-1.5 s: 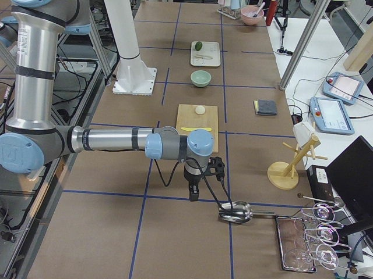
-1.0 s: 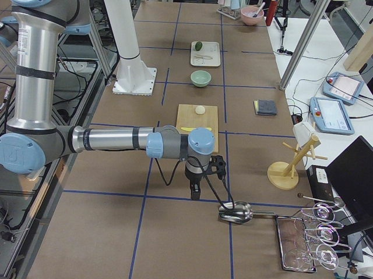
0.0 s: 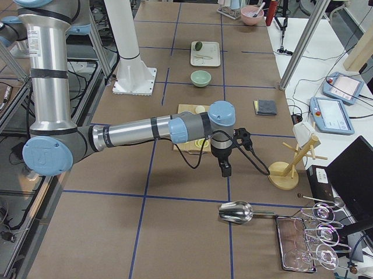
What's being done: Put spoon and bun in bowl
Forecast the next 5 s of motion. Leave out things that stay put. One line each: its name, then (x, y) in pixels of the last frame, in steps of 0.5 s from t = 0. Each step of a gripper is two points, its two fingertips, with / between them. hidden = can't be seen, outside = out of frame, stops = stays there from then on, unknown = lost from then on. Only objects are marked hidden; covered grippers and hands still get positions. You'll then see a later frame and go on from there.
left gripper: outside outside outside (216, 44)/(216, 41) (211, 54)/(211, 52) (209, 57)/(209, 55) (208, 58)/(208, 56) (207, 58)/(207, 57) (206, 59)/(206, 57) (208, 59)/(208, 57) (212, 60)/(212, 58)
right gripper: (227, 177)/(227, 172) (227, 176)/(227, 171) (228, 174)/(228, 170) (228, 174)/(228, 170) (228, 177)/(228, 172) (229, 180)/(229, 175) (230, 181)/(230, 176) (231, 182)/(231, 177) stops

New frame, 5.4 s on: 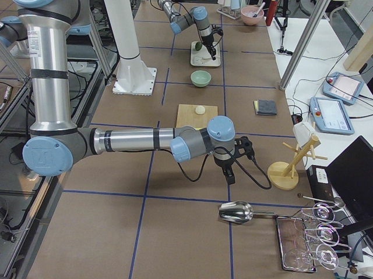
white spoon: (207, 59) (204, 70) (205, 74) (205, 75) (206, 75) (206, 75) hidden hidden hidden hidden hidden
left gripper: (214, 60)/(214, 58) (211, 69)/(211, 67) (209, 73)/(209, 71) (207, 72)/(207, 70) (210, 59)/(210, 57) (219, 35)/(219, 33) outside outside outside outside outside
right gripper: (231, 184)/(231, 180) (231, 184)/(231, 180) (231, 184)/(231, 180) (231, 184)/(231, 179) (232, 168)/(233, 164) (232, 140)/(235, 136) (225, 127)/(227, 123) (215, 118)/(217, 114) (205, 109)/(206, 105) (203, 109)/(205, 105) (203, 111)/(204, 107)

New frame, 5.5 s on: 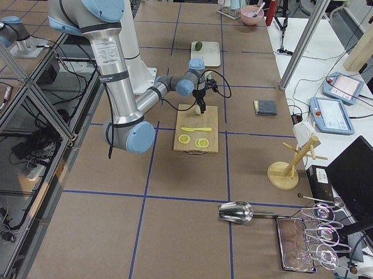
white bun: (200, 110) (201, 107) (202, 102) (202, 88) (202, 75) (202, 76) (201, 79) (201, 81) hidden hidden (201, 81)
right gripper: (202, 113)/(203, 109) (203, 109)/(204, 105) (203, 103)/(204, 99) (203, 89)/(203, 85) (203, 75)/(203, 71) (214, 79)/(215, 75) (225, 84)/(227, 81) (239, 98)/(243, 94) (252, 129)/(256, 125) (230, 167)/(235, 162) (217, 189)/(221, 184)

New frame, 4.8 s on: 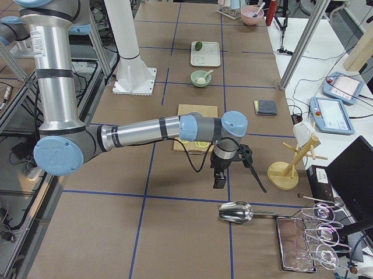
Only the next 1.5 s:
right gripper: (218, 188)/(222, 184) (216, 190)/(219, 185) (213, 192)/(217, 187) (211, 194)/(214, 188)

